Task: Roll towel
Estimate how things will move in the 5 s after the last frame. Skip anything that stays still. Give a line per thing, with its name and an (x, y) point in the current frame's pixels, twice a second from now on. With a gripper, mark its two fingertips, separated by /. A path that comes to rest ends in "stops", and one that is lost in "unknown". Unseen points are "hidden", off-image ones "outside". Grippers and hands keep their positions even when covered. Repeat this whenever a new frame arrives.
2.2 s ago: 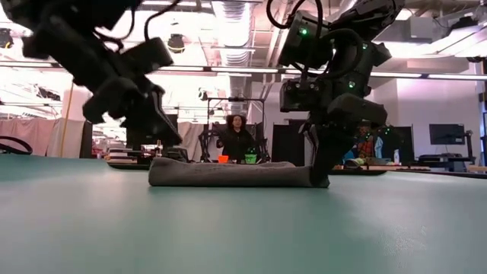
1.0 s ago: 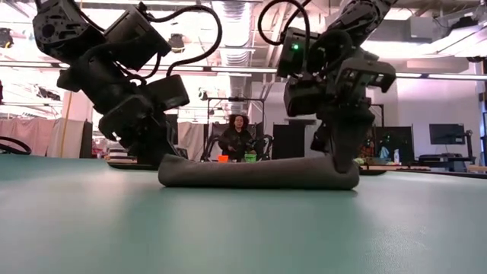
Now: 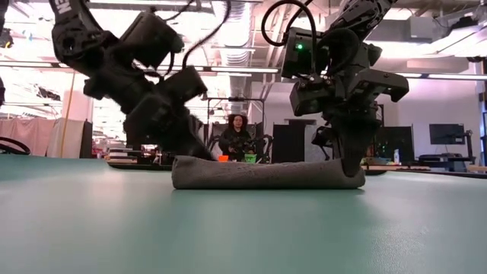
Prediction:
grey towel: (266, 174) (267, 173) (269, 166) (274, 160) (280, 161) (284, 164) (282, 166) stops
robot's left gripper: (220, 155)/(220, 155) (211, 172)/(211, 172) (199, 183)/(199, 183) (197, 184)/(197, 184) (197, 185)/(197, 185) (197, 185)/(197, 185) (197, 185)/(197, 185) (189, 180)/(189, 180) (205, 88)/(205, 88) (236, 104)/(236, 104) (226, 122)/(226, 122)
robot's right gripper: (346, 175)/(345, 176) (349, 171)/(348, 172) (345, 141)/(344, 143) (362, 148)/(361, 150) (358, 142)/(358, 144) (369, 160)/(369, 162) (365, 171)/(366, 173) (364, 183)/(364, 185) (359, 184)/(360, 186) (356, 185)/(357, 187) (353, 185)/(354, 186)

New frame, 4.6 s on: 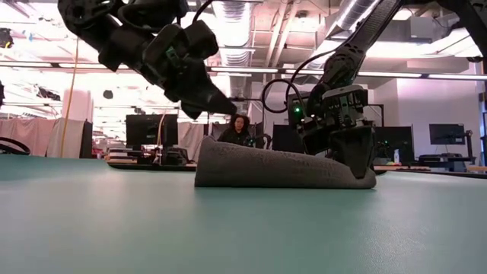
grey towel: (281, 168) (280, 169) (280, 170) (279, 171) (278, 171) (277, 171) (281, 174) (281, 174) (287, 173) (297, 173) (307, 172)
robot's left gripper: (237, 104)/(237, 104) (224, 129)/(224, 129) (219, 152)/(219, 152) (220, 156)/(220, 156) (220, 187)/(220, 187) (216, 190)/(216, 190) (214, 191)/(214, 191) (214, 191)/(214, 191) (215, 191)/(215, 191) (215, 190)/(215, 190) (224, 167)/(224, 167)
robot's right gripper: (356, 185)/(356, 187) (353, 185)/(353, 186) (352, 184)/(353, 185) (352, 183)/(353, 185) (352, 180)/(353, 184) (336, 155)/(336, 162) (342, 75)/(337, 85) (346, 107)/(321, 108) (340, 185)/(319, 180) (339, 187)/(338, 186) (371, 172)/(370, 173)

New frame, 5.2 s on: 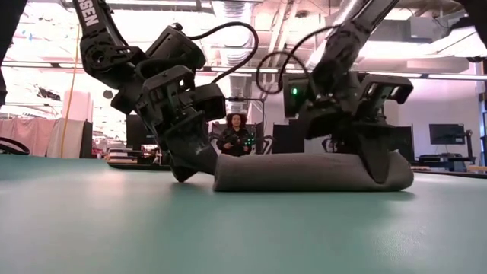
grey towel: (311, 172) (308, 169) (304, 166) (298, 165) (299, 167) (301, 169) (304, 172) (305, 171) (302, 172) (299, 172) (295, 173)
robot's left gripper: (224, 165)/(224, 165) (236, 82)/(236, 82) (243, 94)/(243, 94) (240, 138)/(240, 138) (246, 158)/(246, 158) (251, 156)/(251, 156) (243, 177)/(243, 177) (238, 185)/(238, 185) (230, 181)/(230, 181) (232, 175)/(232, 175) (225, 178)/(225, 178)
robot's right gripper: (383, 189)/(382, 191) (378, 187)/(377, 189) (366, 175)/(365, 178) (356, 170)/(355, 172) (356, 170)/(355, 173) (362, 179)/(361, 181) (361, 184)/(355, 198) (347, 138)/(341, 163) (386, 56)/(357, 76) (379, 86)/(339, 86) (372, 152)/(341, 150)

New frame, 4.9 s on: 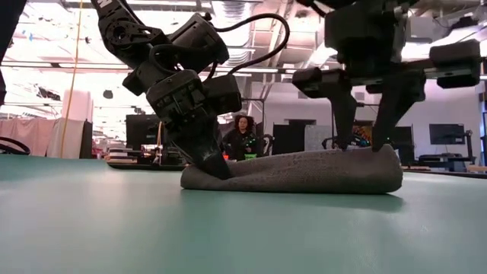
grey towel: (296, 172) (290, 176) (289, 178) (290, 175) (283, 174) (283, 174) (283, 174) (282, 174) (280, 174) (275, 177) (272, 178)
robot's left gripper: (227, 177)/(227, 177) (223, 180)/(223, 180) (214, 187)/(214, 187) (211, 188)/(211, 188) (231, 153)/(231, 153) (233, 137)/(233, 137) (245, 117)/(245, 117) (252, 111)/(252, 111) (258, 91)/(258, 91) (268, 149)/(268, 149) (251, 188)/(251, 188)
robot's right gripper: (372, 151)/(339, 149) (370, 179)/(340, 178) (385, 205)/(357, 207) (374, 150)/(353, 151) (375, 78)/(370, 82) (368, 50)/(356, 56) (389, 97)/(350, 91) (367, 163)/(329, 148) (385, 205)/(343, 191) (371, 198)/(332, 185) (355, 168)/(321, 156)

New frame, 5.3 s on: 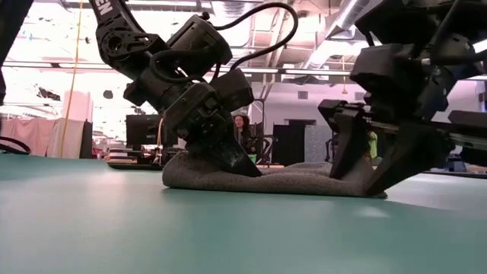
grey towel: (272, 178) (272, 178) (272, 178) (266, 177) (262, 177) (259, 177) (256, 177) (259, 177) (263, 177) (269, 177) (276, 172)
robot's left gripper: (250, 189)/(250, 189) (247, 191)/(247, 191) (246, 191)/(246, 191) (244, 192)/(244, 192) (251, 147)/(251, 147) (238, 143)/(238, 143) (210, 177)/(210, 177) (206, 158)/(206, 158) (229, 133)/(229, 133) (219, 173)/(219, 173) (209, 183)/(209, 183)
robot's right gripper: (367, 198)/(332, 182) (398, 219)/(359, 202) (393, 225)/(358, 204) (368, 214)/(354, 202) (356, 195)/(353, 193) (357, 195)/(354, 193) (362, 198)/(358, 196) (363, 186)/(360, 185) (367, 187)/(363, 186) (381, 187)/(377, 188) (386, 169)/(383, 171)

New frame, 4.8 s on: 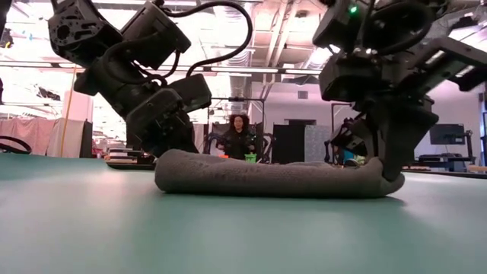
grey towel: (276, 177) (275, 163) (275, 160) (271, 164) (265, 165) (261, 163) (261, 162) (258, 161) stops
robot's left gripper: (211, 181)/(211, 181) (207, 184)/(207, 184) (206, 185)/(206, 185) (206, 185)/(206, 185) (207, 184)/(207, 184) (206, 185)/(206, 185) (208, 183)/(208, 183) (203, 155)/(203, 155) (217, 57)/(217, 57) (260, 69)/(260, 69) (256, 136)/(256, 136)
robot's right gripper: (389, 179)/(386, 181) (365, 134)/(363, 137) (362, 131)/(361, 135) (354, 137)/(354, 140) (331, 159)/(332, 162) (317, 153)/(318, 156) (326, 159)/(328, 161) (324, 171)/(326, 173) (321, 172)/(323, 174) stops

